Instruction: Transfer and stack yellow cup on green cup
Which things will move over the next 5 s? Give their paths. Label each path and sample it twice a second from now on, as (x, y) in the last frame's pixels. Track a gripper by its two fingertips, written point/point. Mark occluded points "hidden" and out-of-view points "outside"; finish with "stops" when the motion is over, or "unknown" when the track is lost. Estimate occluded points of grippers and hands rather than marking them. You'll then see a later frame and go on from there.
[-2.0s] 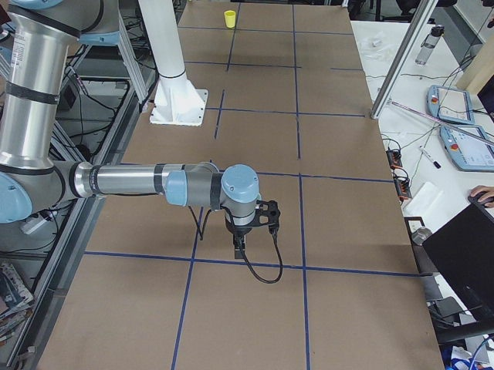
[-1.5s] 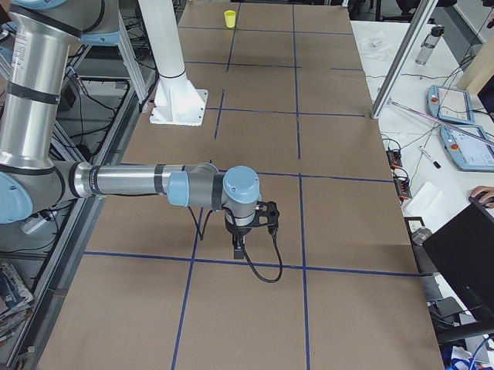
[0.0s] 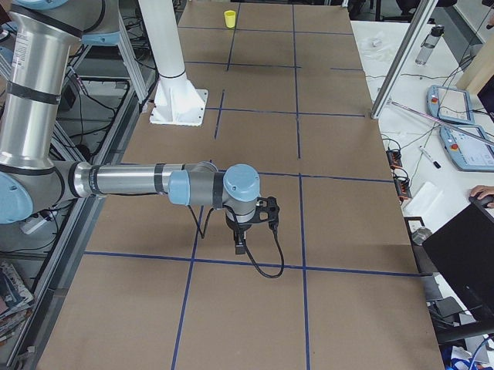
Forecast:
robot's left gripper: outside/(260, 2) (256, 3)/(262, 11) (252, 8)/(262, 17) (243, 14)/(254, 21) (232, 17)/(245, 21) (228, 20)/(240, 21) stops
robot's right gripper: (238, 222)/(239, 249) (239, 213)/(241, 240) (240, 204)/(242, 230) (243, 201)/(246, 227) (245, 198)/(250, 224) (245, 198)/(251, 223) stops

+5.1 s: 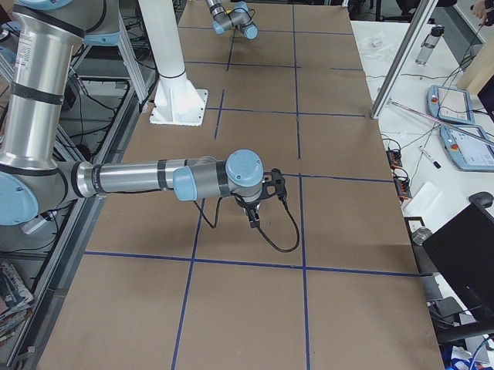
yellow cup: hidden hidden hidden (230, 18) (230, 17) (229, 16) hidden hidden hidden (280, 10) (288, 20)
robot's left gripper: (225, 20)/(237, 20) (223, 20)/(234, 20) (223, 20)/(234, 19) (222, 20)/(233, 19) (222, 20)/(232, 19) (222, 18)/(230, 18) (225, 13)/(234, 13) (233, 11)/(242, 12) (251, 5)/(260, 7) (269, 8)/(278, 12) (286, 15)/(294, 21)

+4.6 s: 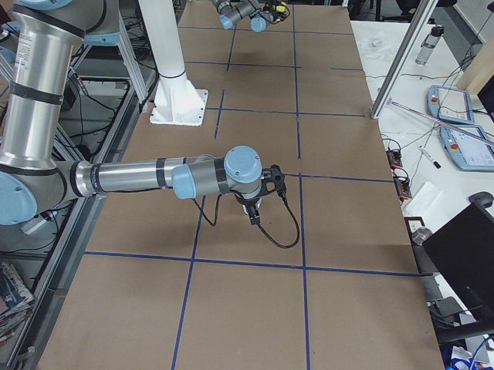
yellow cup: (280, 10) (290, 22) (299, 35) (294, 45) (288, 55) (282, 65) (274, 72) (270, 73) (266, 73) (263, 73) (262, 76)
robot's left gripper: (273, 10)/(282, 14) (288, 18)/(296, 23) (297, 33)/(302, 38) (301, 41)/(303, 49) (294, 50)/(294, 58) (283, 67)/(280, 74) (274, 77)/(268, 82) (272, 78)/(263, 83) (268, 79)/(259, 85) stops
robot's right gripper: (247, 192)/(254, 217) (248, 190)/(255, 214) (247, 183)/(256, 207) (249, 177)/(259, 202) (249, 171)/(258, 195) (261, 160)/(270, 184) (277, 148)/(285, 170) (277, 147)/(285, 167) (278, 131)/(284, 150) (274, 89)/(275, 108) (271, 71)/(270, 89)

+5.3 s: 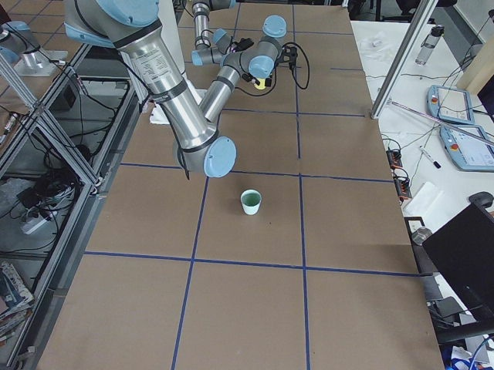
yellow cup: (262, 78) (262, 78) (263, 77) (263, 77) (262, 75) (261, 73) (266, 75) (273, 87) (277, 111) (272, 146) (268, 163)
robot's left gripper: (267, 78)/(258, 84) (267, 78)/(258, 84) (268, 76)/(259, 83) (268, 76)/(259, 82) (267, 74)/(258, 80) (258, 73)/(247, 80) (258, 72)/(247, 80) (266, 65)/(255, 73) (273, 56)/(264, 65) (277, 49)/(271, 59) (278, 44)/(274, 54)
robot's right gripper: (268, 68)/(267, 86) (264, 70)/(262, 86) (263, 73)/(262, 86) (262, 78)/(262, 80) (264, 78)/(264, 80) (265, 77)/(265, 78) (267, 78)/(267, 79) (277, 91)/(276, 92) (278, 118)/(277, 119) (270, 151)/(270, 152) (266, 174)/(265, 175)

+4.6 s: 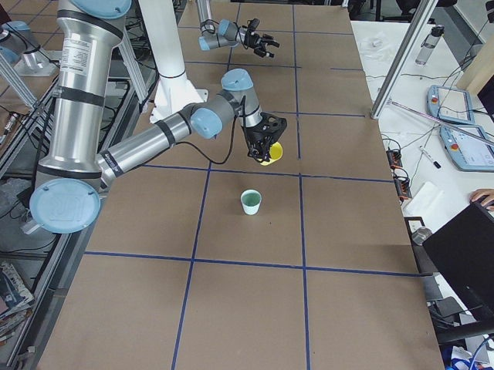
yellow cup: (271, 153) (267, 165) (264, 173) (261, 178) (258, 183) (256, 189) (253, 194) (252, 199) stops
robot's left gripper: (277, 48)/(272, 57) (279, 44)/(275, 53) (285, 41)/(281, 50) (295, 35)/(292, 44) (297, 33)/(294, 42) (297, 33)/(294, 42) (297, 33)/(294, 42) (295, 34)/(292, 44) (295, 26)/(292, 36) (294, 9)/(292, 20) outside/(283, 4)
robot's right gripper: (269, 158)/(268, 159) (265, 176)/(265, 177) (260, 181)/(260, 182) (259, 184)/(259, 185) (257, 190)/(257, 191) (255, 196)/(255, 197) (254, 195)/(252, 200) (255, 182)/(248, 199) (256, 170)/(251, 190) (266, 174)/(264, 196) (272, 177)/(274, 198)

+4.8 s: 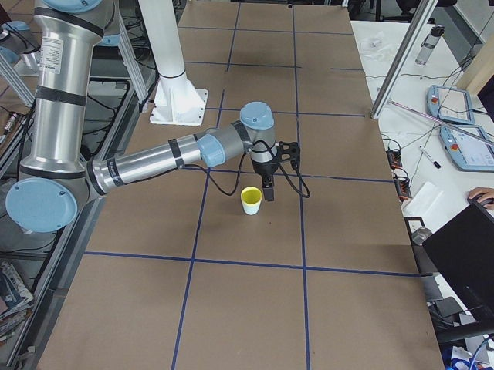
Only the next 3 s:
robot's left gripper: (289, 1)/(287, 10) outside outside outside outside outside outside
robot's right gripper: (270, 178)/(271, 199) (275, 171)/(278, 192) (276, 164)/(279, 185) (267, 162)/(269, 183) (242, 148)/(245, 170) (238, 148)/(241, 169) (244, 149)/(247, 171)

